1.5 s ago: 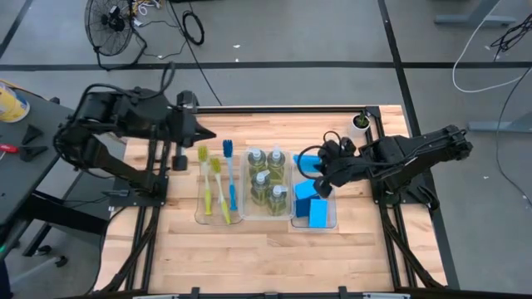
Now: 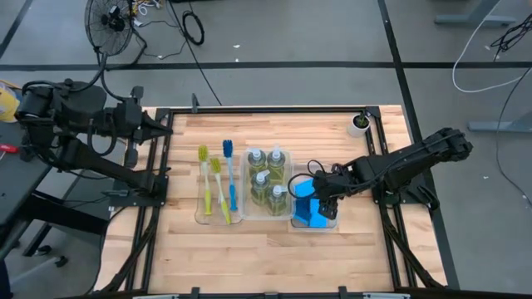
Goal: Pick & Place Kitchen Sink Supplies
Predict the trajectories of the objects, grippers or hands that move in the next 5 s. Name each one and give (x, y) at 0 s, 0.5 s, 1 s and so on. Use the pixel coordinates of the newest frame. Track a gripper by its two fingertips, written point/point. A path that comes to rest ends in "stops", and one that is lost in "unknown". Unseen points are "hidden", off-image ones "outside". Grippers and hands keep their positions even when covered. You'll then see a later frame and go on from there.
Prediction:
robot's left gripper: (173, 133)/(173, 133) (178, 137)/(178, 137) (188, 146)/(188, 146) (195, 151)/(195, 151) (195, 149)/(195, 150) stops
robot's right gripper: (319, 203)/(324, 190) (321, 189)/(325, 179) (317, 183)/(319, 174) (314, 200)/(315, 191) (304, 227)/(304, 216) (299, 221)/(301, 210) (304, 222)/(305, 211) (304, 225)/(305, 214) (302, 225)/(304, 216) (304, 221)/(304, 220) (310, 205)/(310, 204)

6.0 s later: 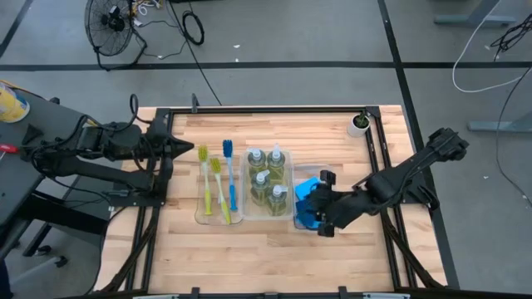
robot's left gripper: (194, 145)/(194, 146) (194, 141)/(194, 142) (191, 140)/(191, 140) (181, 141)/(181, 141) (196, 151)/(196, 151) (196, 149)/(196, 150) (198, 152)/(198, 153) (199, 157)/(199, 159) stops
robot's right gripper: (303, 210)/(304, 198) (303, 206)/(303, 205) (294, 189)/(294, 188) (299, 172)/(299, 172) (306, 169)/(306, 168) (307, 168)/(307, 166) (307, 168)/(308, 167) (317, 172)/(317, 170) (319, 173)/(319, 172) (322, 174)/(322, 173) (324, 181)/(324, 180)

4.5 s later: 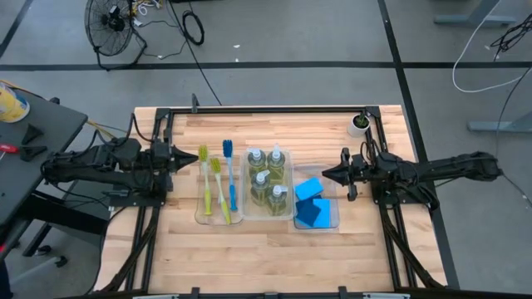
robot's left gripper: (199, 157)/(199, 159) (199, 156)/(199, 158) (199, 154)/(199, 156) (199, 154)/(199, 156) (199, 154)/(199, 156) (199, 154)/(199, 156) (199, 154)/(199, 156) (199, 153)/(199, 155) (205, 159)/(205, 160) (209, 166)/(209, 167) (205, 168)/(205, 169)

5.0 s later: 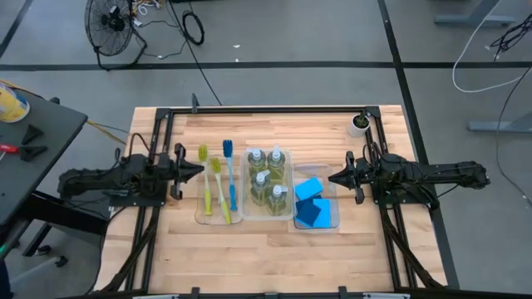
robot's left gripper: (205, 168)/(205, 169) (205, 174)/(205, 175) (206, 180)/(206, 181) stops

